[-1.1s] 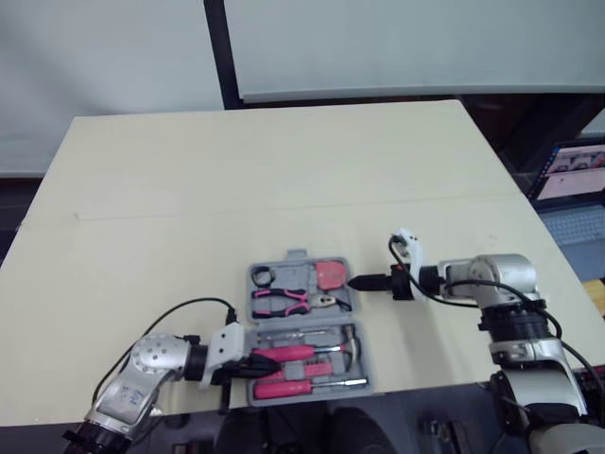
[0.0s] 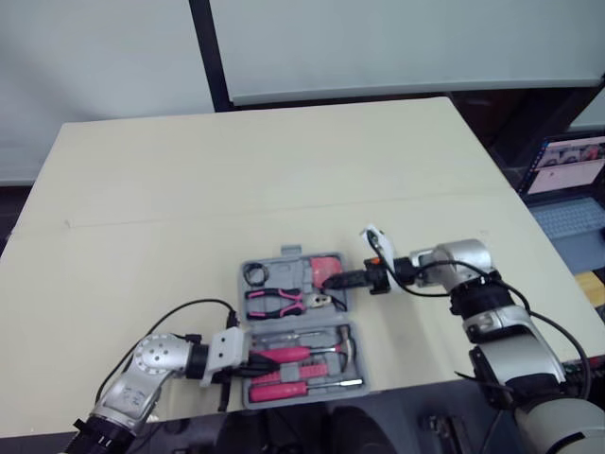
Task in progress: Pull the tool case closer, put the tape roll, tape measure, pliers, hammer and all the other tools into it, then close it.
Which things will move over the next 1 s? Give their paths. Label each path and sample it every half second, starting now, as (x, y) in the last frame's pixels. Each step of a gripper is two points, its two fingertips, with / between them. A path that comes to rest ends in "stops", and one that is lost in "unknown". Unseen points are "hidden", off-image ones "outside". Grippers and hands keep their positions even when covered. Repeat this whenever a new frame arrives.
grey tool case: (302, 331) (304, 334) (310, 358)
pink tape measure: (326, 270) (337, 281) hidden
left gripper: (280, 365)/(277, 369) (281, 364)/(278, 368) (192, 367)/(171, 436)
right gripper: (322, 283)/(328, 287) (326, 291)/(333, 296) (366, 323)/(382, 377)

